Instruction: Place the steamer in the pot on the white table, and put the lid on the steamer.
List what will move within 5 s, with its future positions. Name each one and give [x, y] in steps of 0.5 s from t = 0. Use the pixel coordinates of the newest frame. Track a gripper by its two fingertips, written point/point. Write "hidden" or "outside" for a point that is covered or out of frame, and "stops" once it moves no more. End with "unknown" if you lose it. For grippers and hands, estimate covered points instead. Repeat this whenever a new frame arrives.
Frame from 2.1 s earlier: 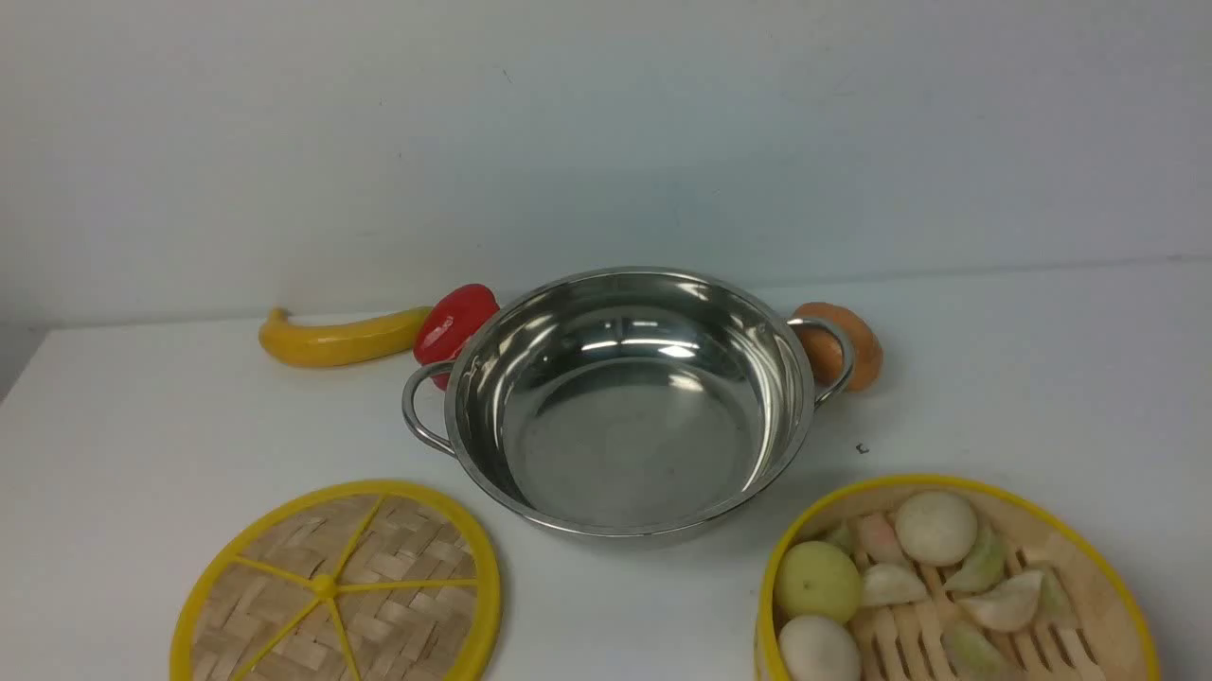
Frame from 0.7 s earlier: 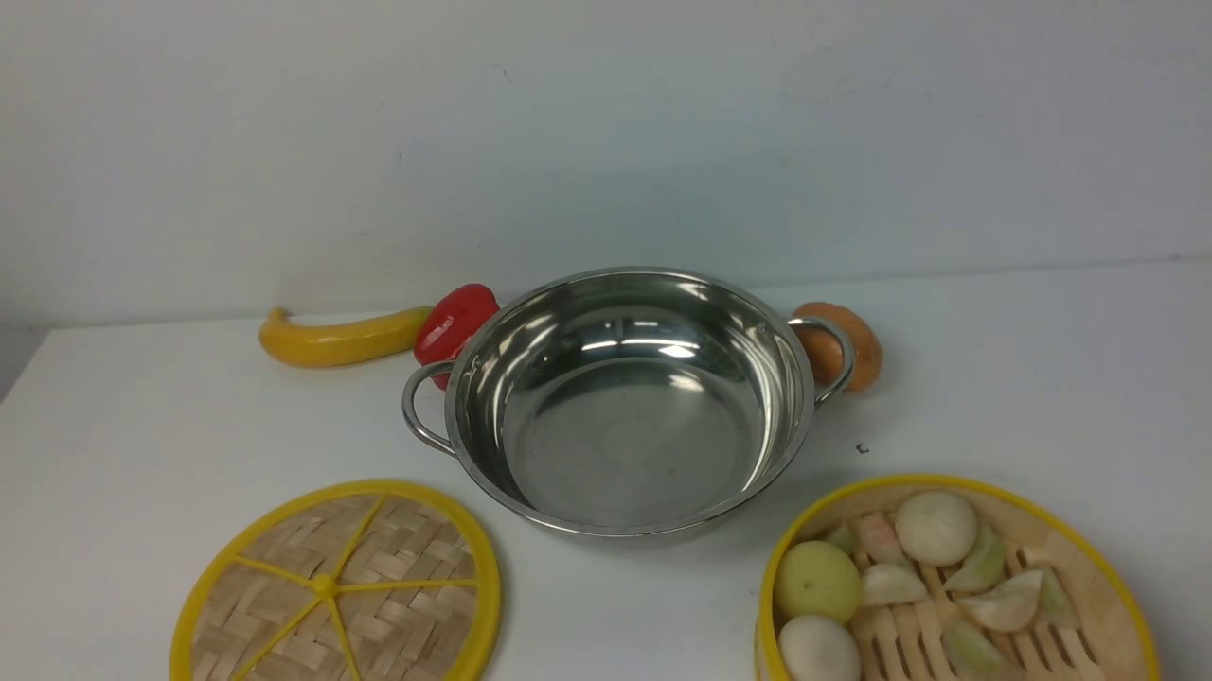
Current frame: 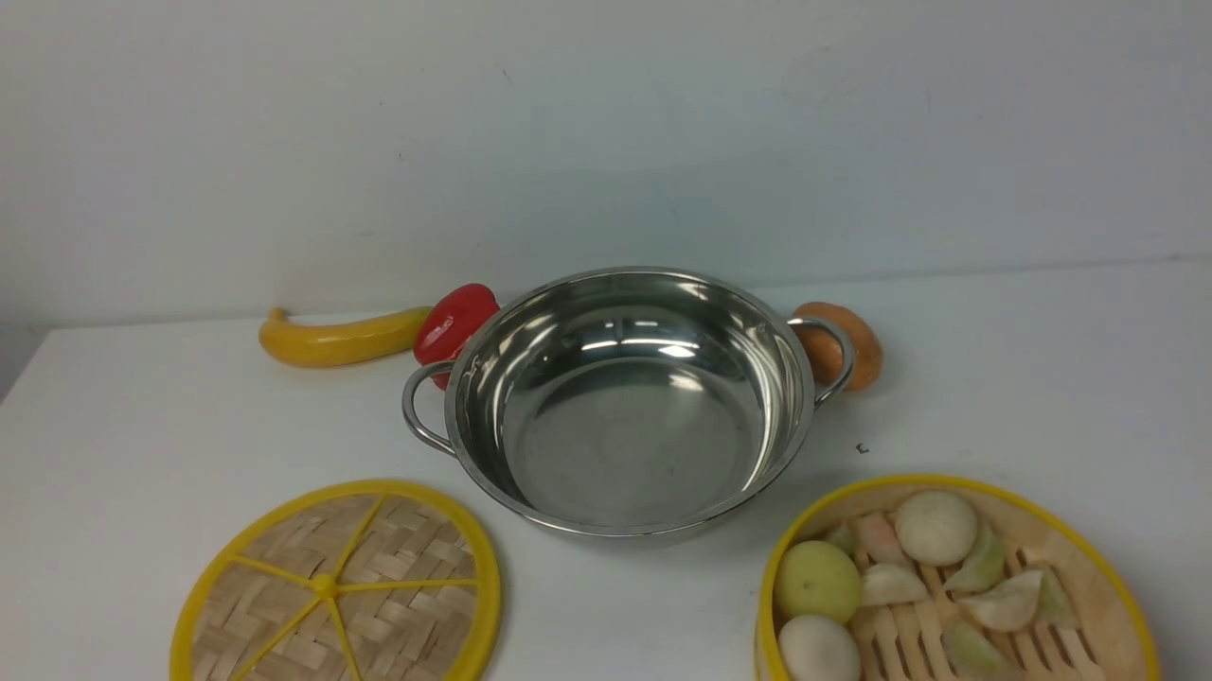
robot's right gripper: outside outside outside outside outside outside outside outside [1128, 563]/[1189, 542] [1116, 587]/[1173, 568] [1108, 595]/[1149, 581]

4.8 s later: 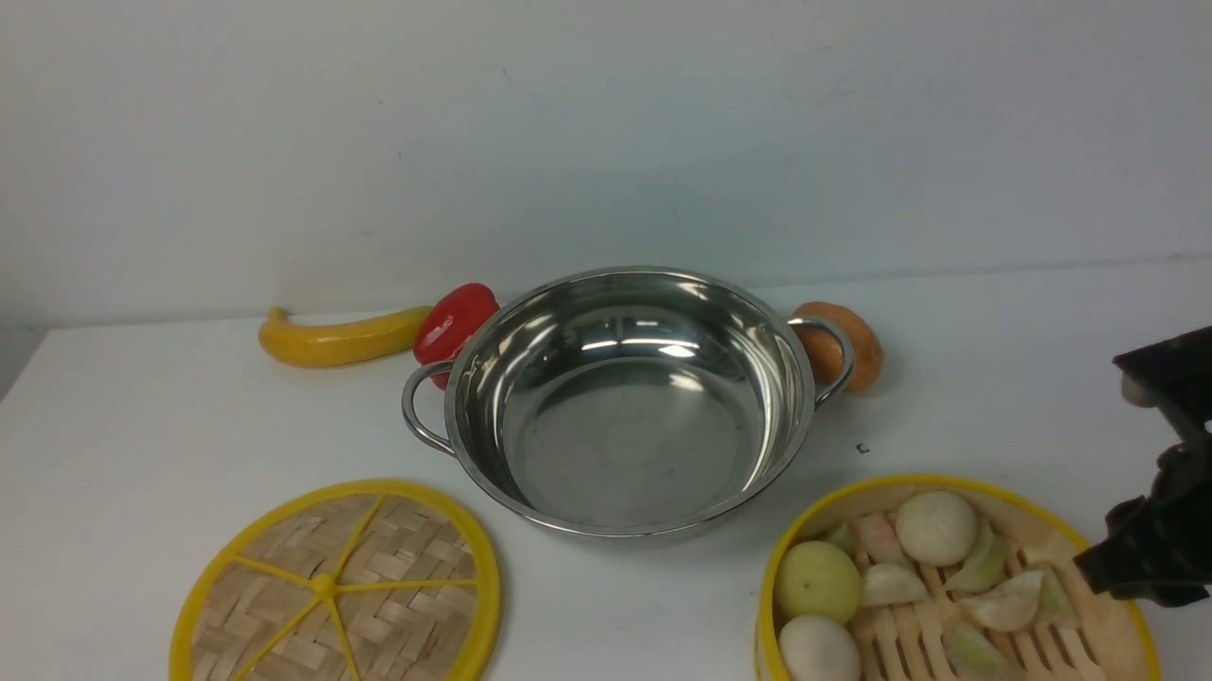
bamboo steamer with buns: [956, 615] [956, 615] [972, 629] [977, 619] [958, 535] [854, 427] [750, 374] [681, 360] [642, 359] [645, 377] [648, 392]
robot's right gripper: [1116, 584]/[1159, 570] [1101, 598]/[1141, 585] [1095, 618]/[1131, 605] [1105, 595]/[1114, 592] [1091, 467]/[1102, 464] [985, 330]/[994, 327] [827, 227]/[836, 225] [754, 235]/[762, 232] [745, 285]/[753, 282] [741, 317]/[748, 314] [745, 317]/[754, 312]

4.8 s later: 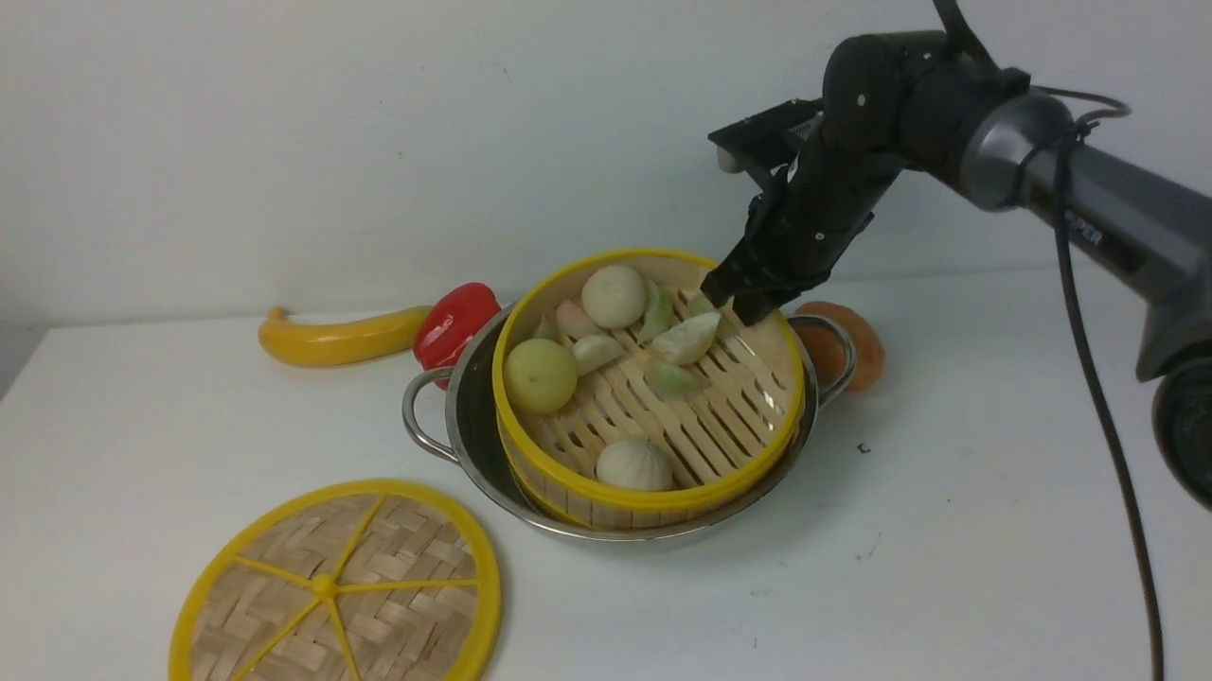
bamboo steamer with buns: [648, 388] [648, 399] [648, 410] stops
robot's right gripper: [742, 317]/[749, 313] [724, 317]/[757, 299] [729, 214]/[773, 191] [740, 210]/[761, 202] outside outside outside outside outside outside outside

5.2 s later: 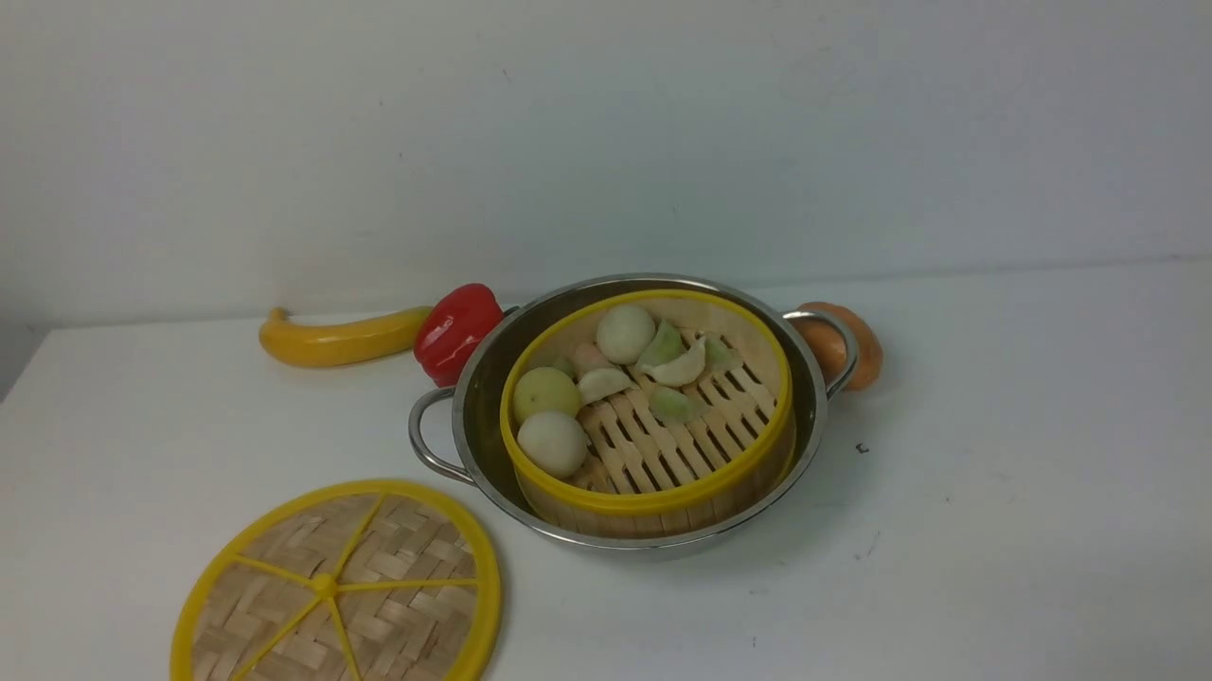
yellow-rimmed woven lid: [335, 600] [335, 600] [335, 600] [335, 600] [335, 600] [335, 600] [335, 600] [335, 600] [335, 600] [331, 600] [259, 576]
robot's left gripper: outside outside outside outside [64, 530]/[119, 527] [211, 468]/[299, 494] [277, 525]/[339, 542] [304, 531]/[362, 556] [314, 546]/[368, 569] [338, 550]/[353, 557] [287, 531]/[303, 538]

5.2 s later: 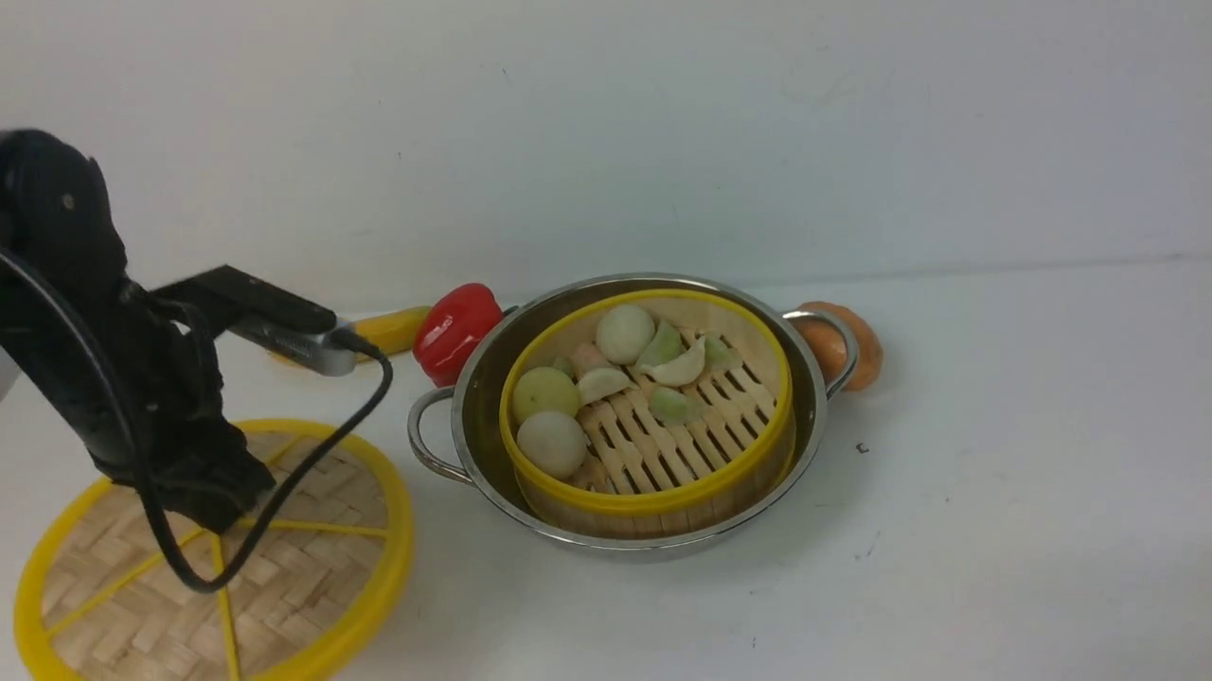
yellow-rimmed woven lid: [214, 560] [265, 418] [440, 330] [566, 330] [612, 365] [626, 371] [632, 356] [637, 342] [636, 346] [627, 358] [634, 369]
robot's left gripper: [233, 477]/[250, 486] [277, 324]/[294, 334] [451, 260]/[466, 270] [588, 253]/[600, 263] [636, 301]/[648, 313] [634, 310]/[646, 321] [642, 324]/[653, 335] [644, 289]/[656, 300] [647, 278]/[659, 290] [639, 287]/[652, 298] [644, 296]/[657, 307]

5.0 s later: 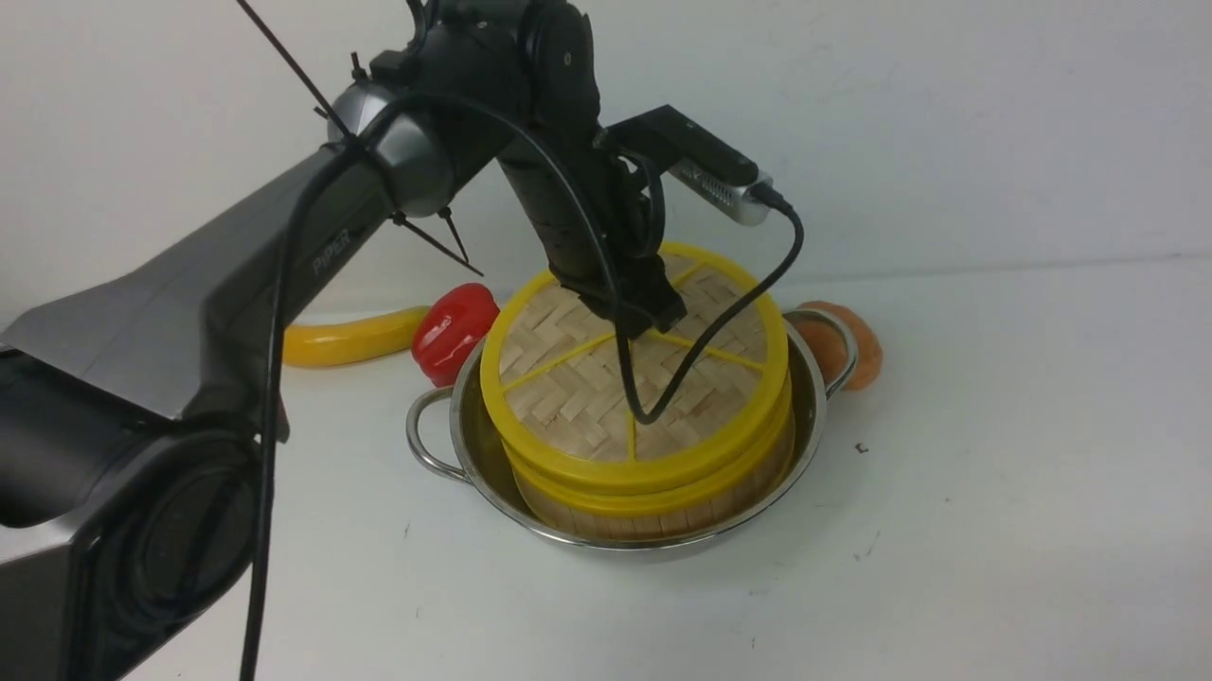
yellow-rimmed woven lid: [634, 369] [634, 377] [634, 386] [633, 388] [635, 389] stops
robot's left gripper: [644, 296]/[657, 307] [645, 300]/[657, 310] [646, 307]/[659, 317] [642, 315]/[655, 326] [645, 310]/[657, 320] [649, 314]/[661, 325] [647, 303]/[667, 321] [615, 306]/[656, 339] [602, 320]/[644, 352] [576, 227]/[620, 262] [591, 64]/[592, 65]

